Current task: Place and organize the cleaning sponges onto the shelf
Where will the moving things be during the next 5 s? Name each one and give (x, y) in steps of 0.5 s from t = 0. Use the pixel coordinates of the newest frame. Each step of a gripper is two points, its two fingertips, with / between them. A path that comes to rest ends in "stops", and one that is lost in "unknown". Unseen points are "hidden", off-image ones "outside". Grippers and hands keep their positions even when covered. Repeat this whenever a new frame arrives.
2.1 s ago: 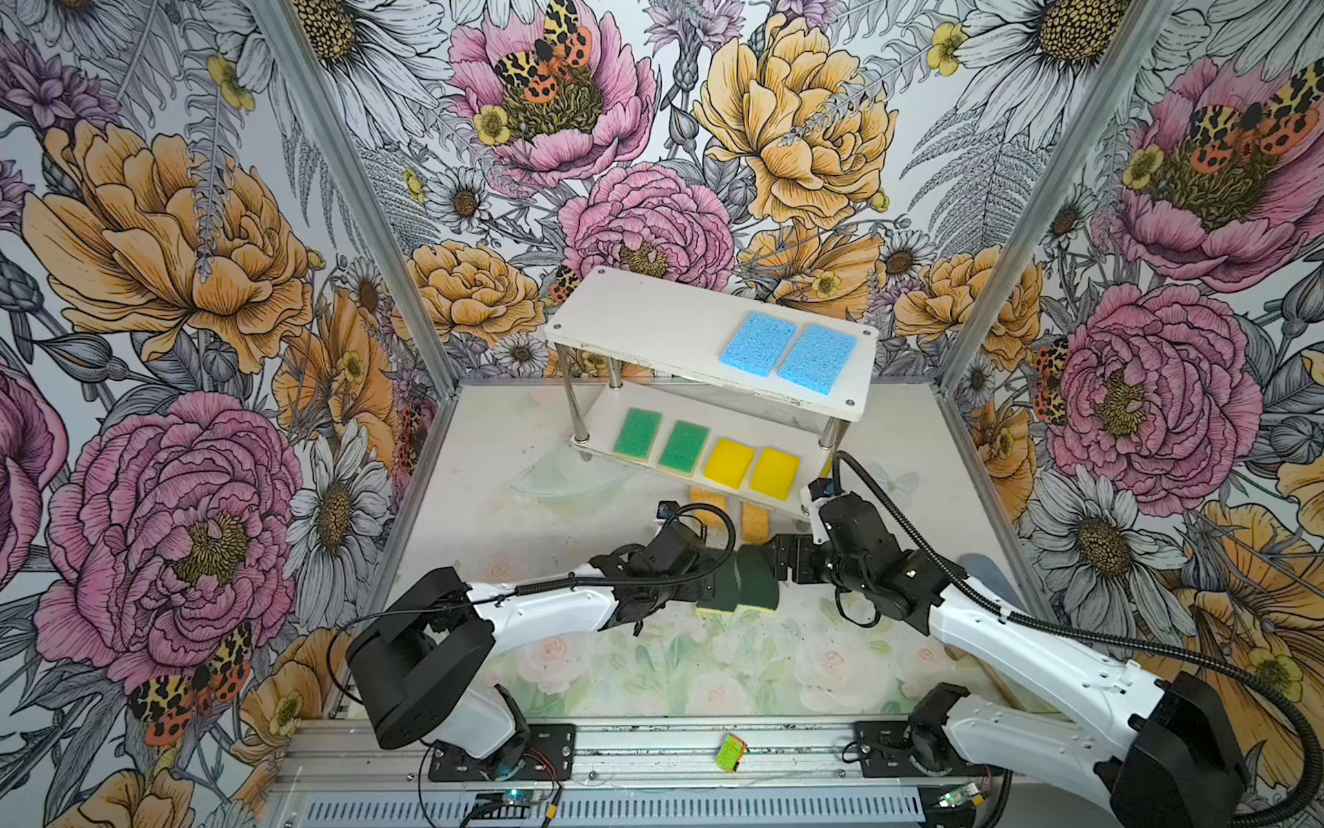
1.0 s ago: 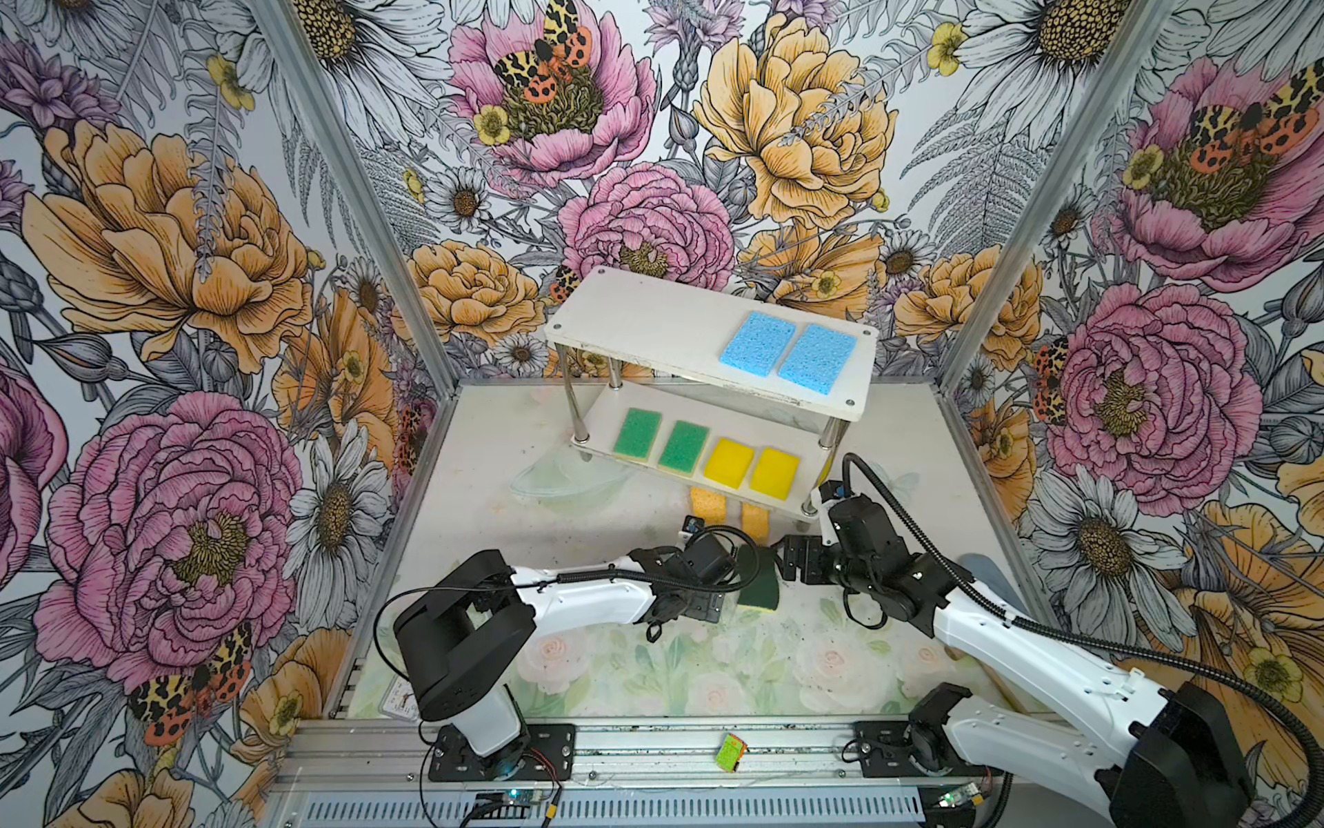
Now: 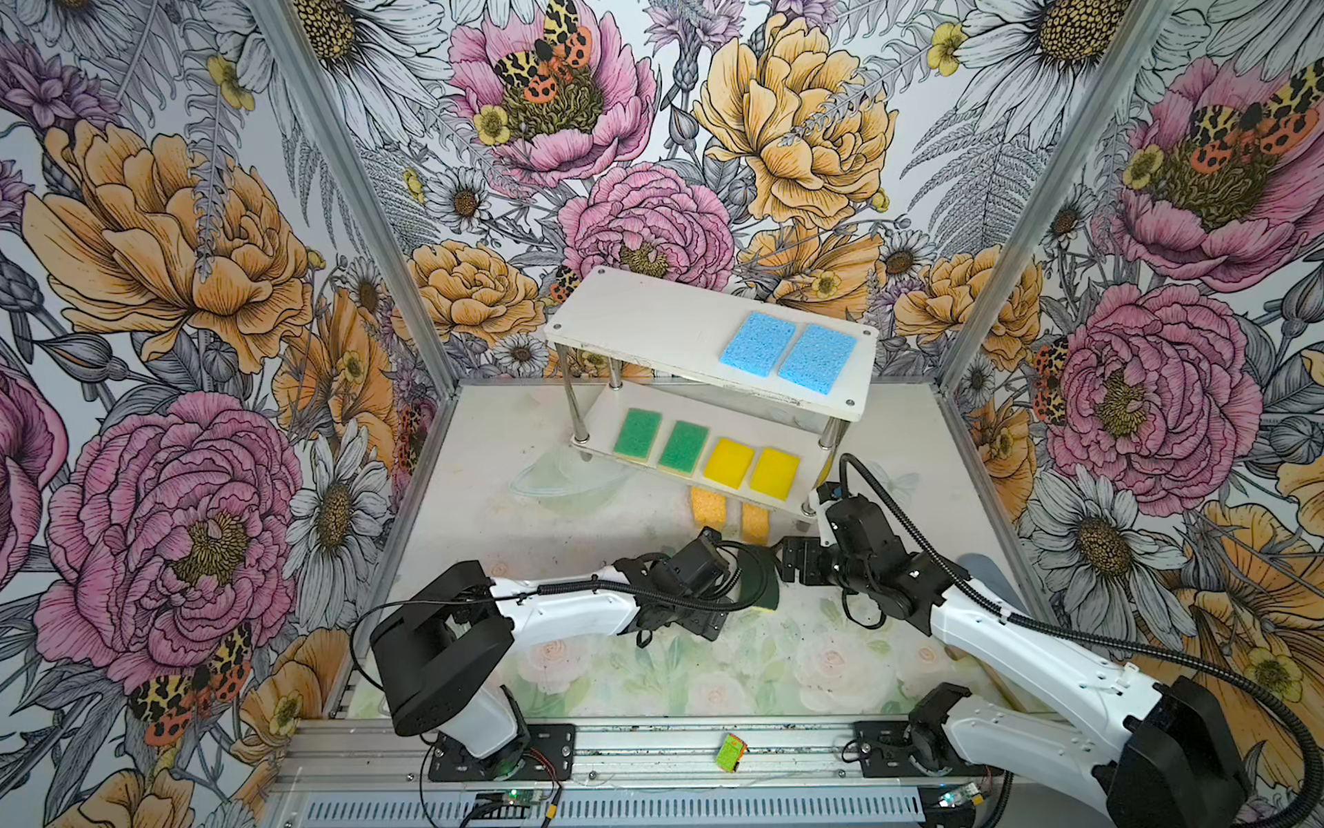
dark green and yellow scouring sponge: (716, 578) (715, 577) (714, 575) (714, 574) (714, 573) (707, 560) (701, 546) (682, 508) (664, 427) (672, 342) (687, 308)
left gripper: (718, 625)/(734, 561) (716, 623)/(733, 559) (713, 619)/(730, 556) (713, 618)/(730, 556) (712, 617)/(730, 555) (704, 602)/(722, 540) (697, 587)/(714, 526) (676, 549)/(693, 486) (657, 475)/(675, 408) (666, 392)/(683, 325) (680, 351)/(697, 288)

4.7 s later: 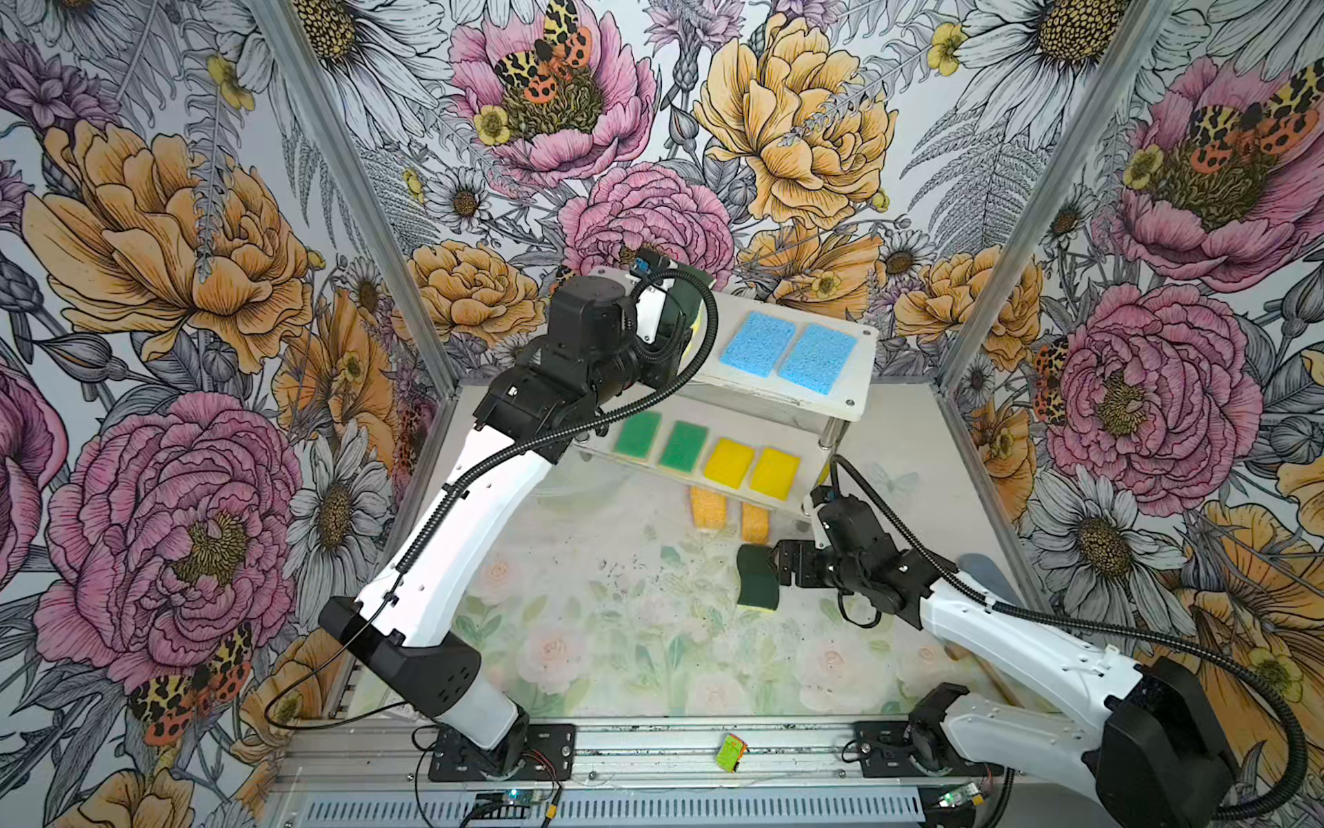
dark green and yellow scouring sponge: (679, 308) (693, 307) (703, 306) (706, 307) (707, 310) (705, 315) (702, 321) stops
left gripper: (672, 356)/(689, 290) (685, 347)/(702, 287) (694, 342)/(710, 286) (697, 344)/(714, 286) (699, 349)/(717, 289) (698, 354)/(714, 294) (698, 359)/(712, 299) (702, 364)/(714, 302) (703, 366)/(716, 306) (692, 413)/(703, 368) (680, 499)/(689, 464)

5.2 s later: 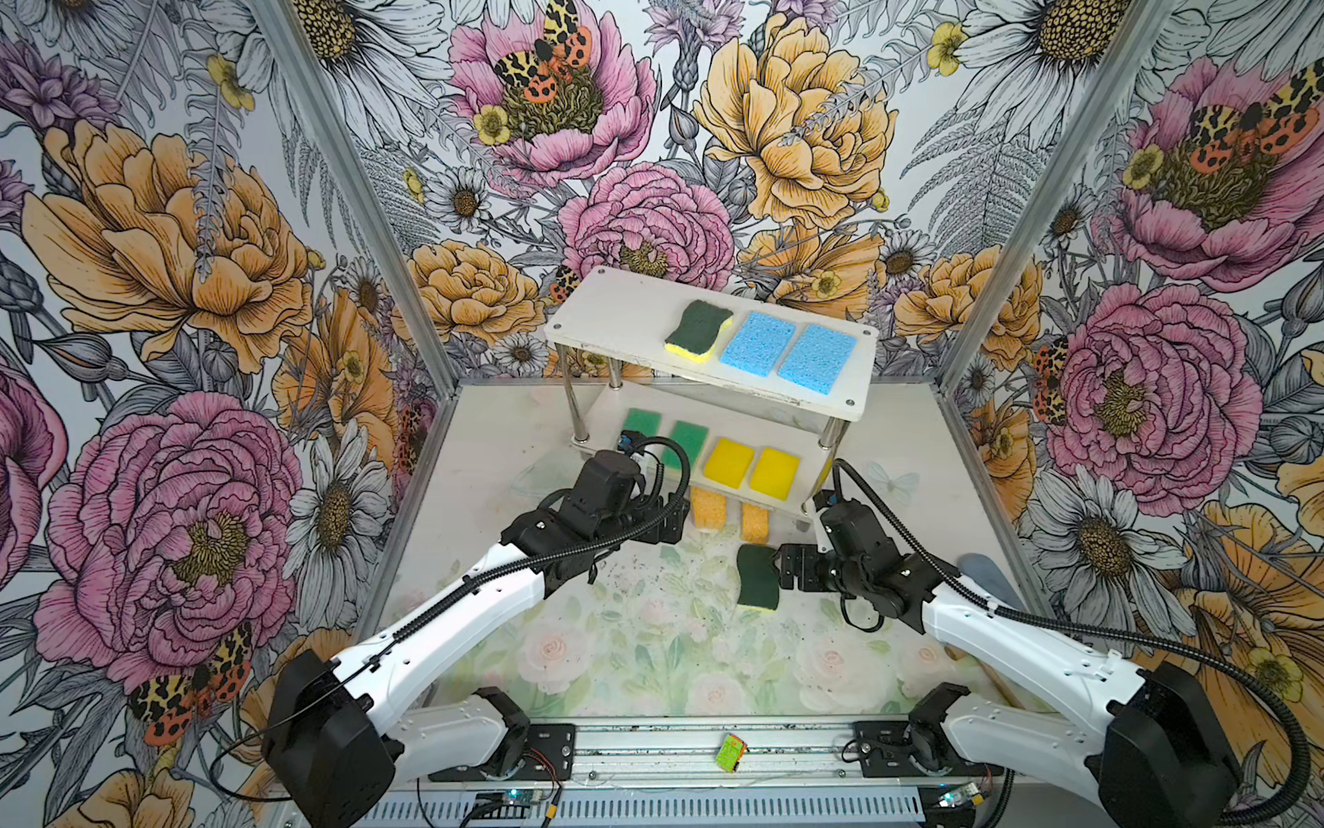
dark green and yellow scouring sponge: (757, 578) (757, 578) (749, 578) (739, 578) (732, 578) stops
left gripper: (676, 536)/(685, 503) (689, 553)/(695, 524) (677, 554)/(682, 526) (660, 551)/(662, 524) (691, 584)/(692, 552) (731, 604)/(736, 559) (750, 611)/(753, 562) (758, 614)/(762, 563) (756, 611)/(765, 558) (745, 614)/(757, 554) (731, 611)/(747, 546)
right gripper: (778, 549)/(782, 584) (776, 550)/(779, 585) (752, 551)/(752, 586) (722, 551)/(720, 586) (739, 549)/(742, 584) (765, 547)/(775, 579) (781, 548)/(789, 581) (786, 554)/(795, 587) stops

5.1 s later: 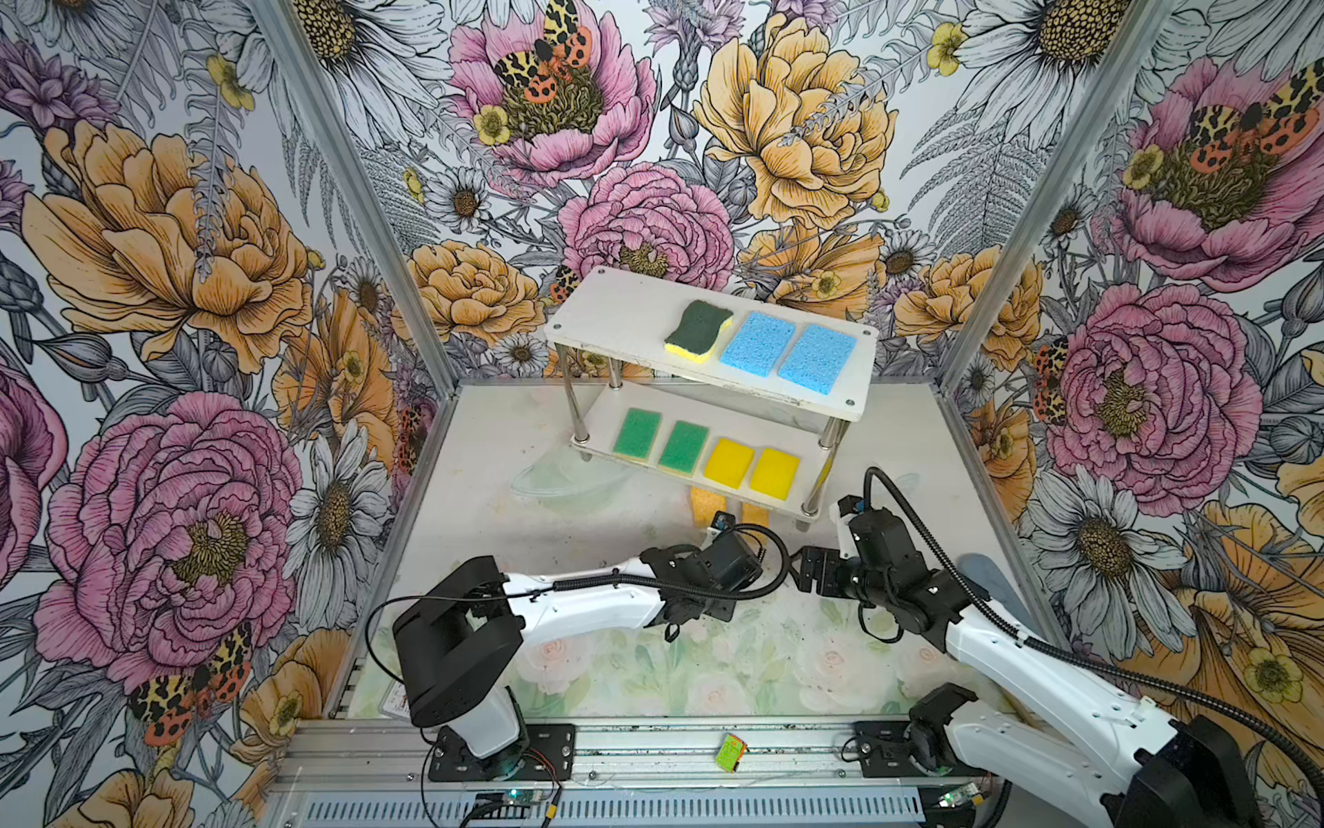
dark green and yellow scouring sponge: (730, 565) (672, 491) (619, 379) (622, 305) (638, 295) (643, 300) (646, 305) (650, 310) (654, 313) (668, 318) (679, 322)
left gripper: (728, 611)/(745, 544) (668, 540)/(685, 470) (614, 433)/(629, 360) (616, 357)/(631, 286) (630, 338)/(646, 276) (634, 341)/(651, 281) (639, 344)/(655, 285) (643, 348)/(660, 290) (649, 349)/(666, 293) (662, 353)/(679, 297) (671, 358)/(688, 300)

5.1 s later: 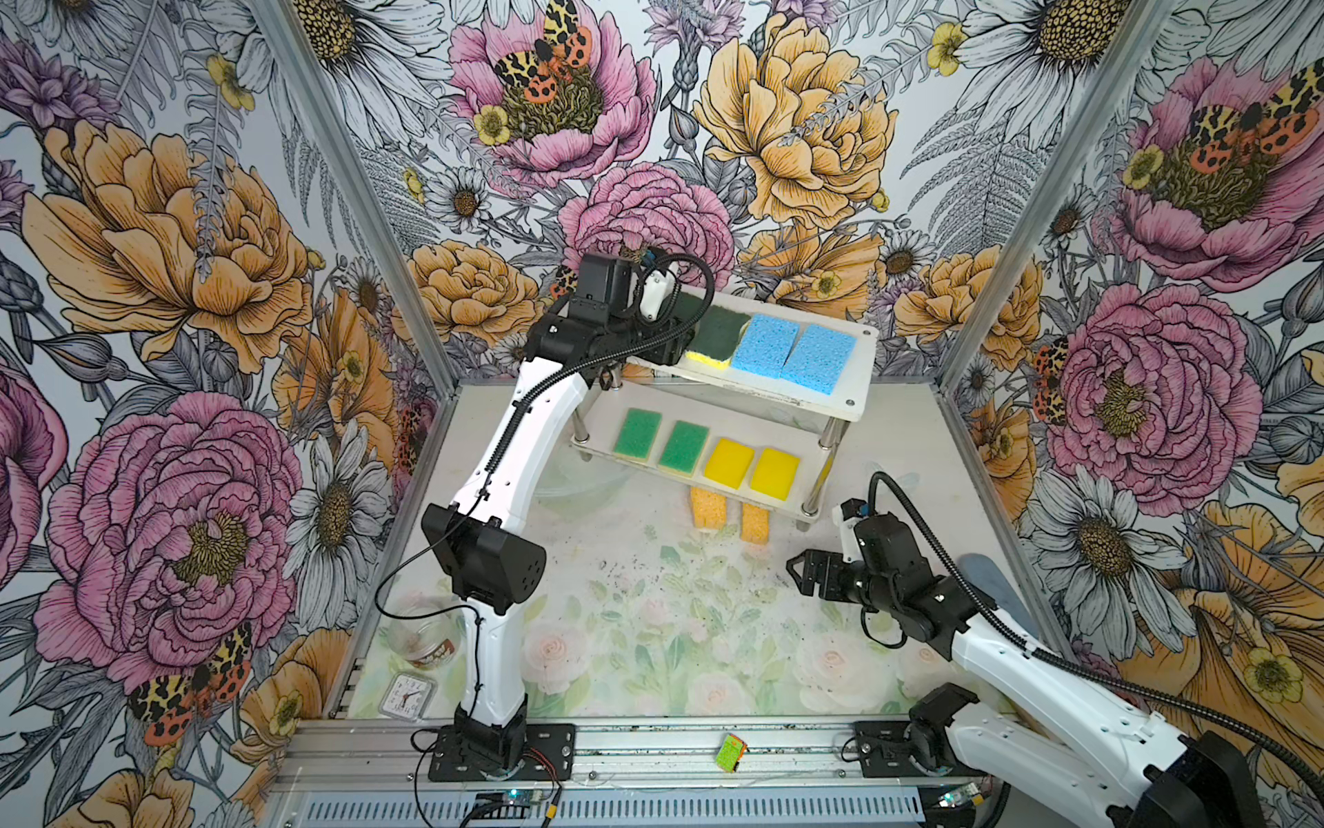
left gripper: (672, 358)/(689, 300) (678, 360)/(695, 302) (681, 360)/(698, 303) (685, 360)/(701, 304) (682, 361)/(697, 306) (678, 362)/(693, 308) (675, 362)/(689, 310) (687, 425)/(697, 378) (700, 492)/(706, 451) (713, 559)/(715, 523) (727, 553)/(729, 517)

